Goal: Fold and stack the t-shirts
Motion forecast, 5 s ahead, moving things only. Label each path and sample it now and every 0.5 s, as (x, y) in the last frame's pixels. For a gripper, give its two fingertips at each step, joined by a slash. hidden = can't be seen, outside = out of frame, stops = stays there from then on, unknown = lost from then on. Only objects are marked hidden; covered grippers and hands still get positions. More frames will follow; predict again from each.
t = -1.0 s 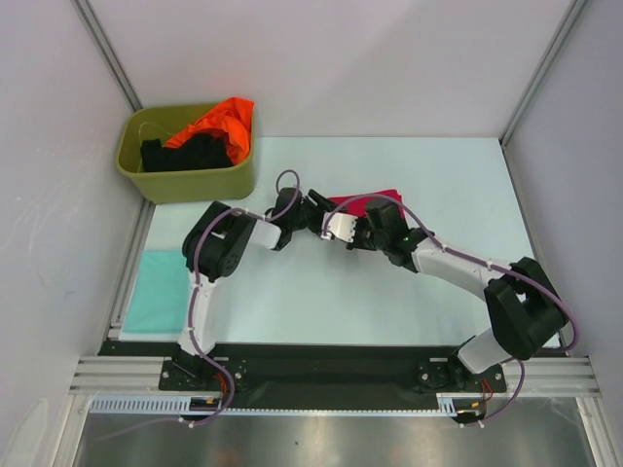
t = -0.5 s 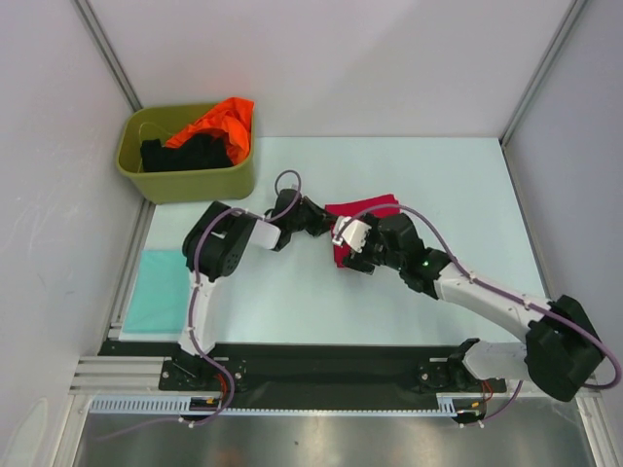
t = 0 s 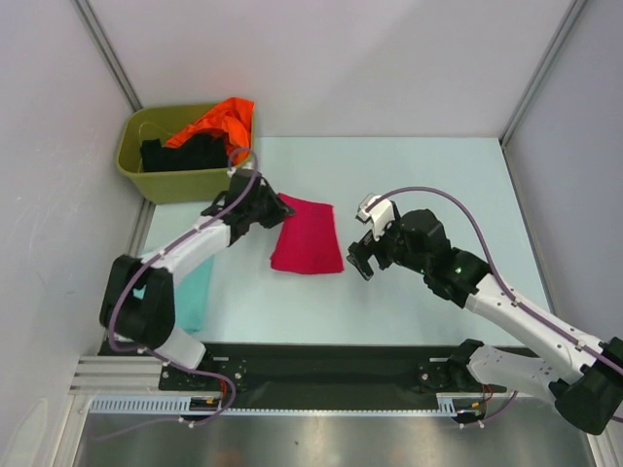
red folded t-shirt: (308, 236) (251, 244) (212, 245) (198, 242) (184, 235) (181, 239) (179, 249) (177, 253) (175, 254) (174, 266) (173, 282)
robot's left gripper: (293, 212)/(293, 212) (226, 223)/(226, 223) (180, 219)/(180, 219) (168, 216)/(168, 216) (161, 204)/(161, 204) (154, 211)/(154, 211) (148, 227)/(148, 227) (140, 235)/(140, 235) (136, 235)/(136, 235) (137, 260)/(137, 260) (140, 295)/(140, 295)
robot's right gripper: (348, 257)/(372, 230) (339, 268)/(360, 241) (334, 270)/(355, 242) (330, 274)/(350, 247) (328, 277)/(349, 250) (329, 278)/(349, 251) (328, 278)/(349, 251) (329, 279)/(349, 252) (329, 282)/(350, 255) stops

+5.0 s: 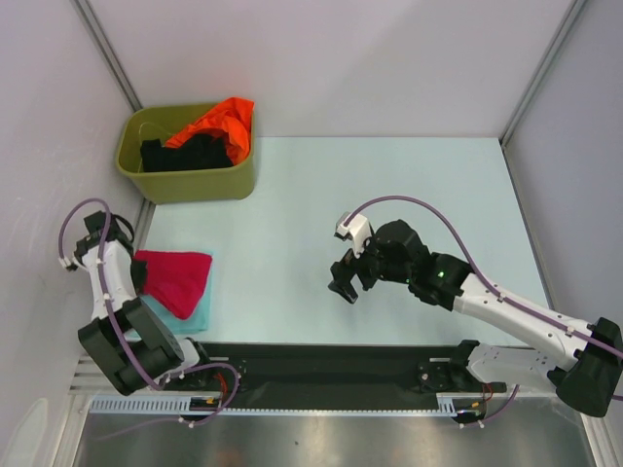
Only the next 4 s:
red folded t-shirt: (173, 281) (169, 292) stops
robot's left gripper: (140, 293)/(140, 293) (143, 336)/(151, 304) (146, 335)/(153, 302) (145, 313)/(149, 293) (148, 314)/(153, 297) (148, 321)/(154, 303) (171, 264)/(190, 235) (267, 282)/(289, 271) (278, 280)/(275, 283)
robot's right gripper: (329, 286)/(349, 259) (294, 288)/(315, 271) (234, 257)/(243, 257) (218, 283)/(221, 283) (189, 326)/(189, 326) (210, 332)/(210, 332) (253, 295)/(253, 295) (351, 295)/(365, 299) (367, 291)/(377, 306)

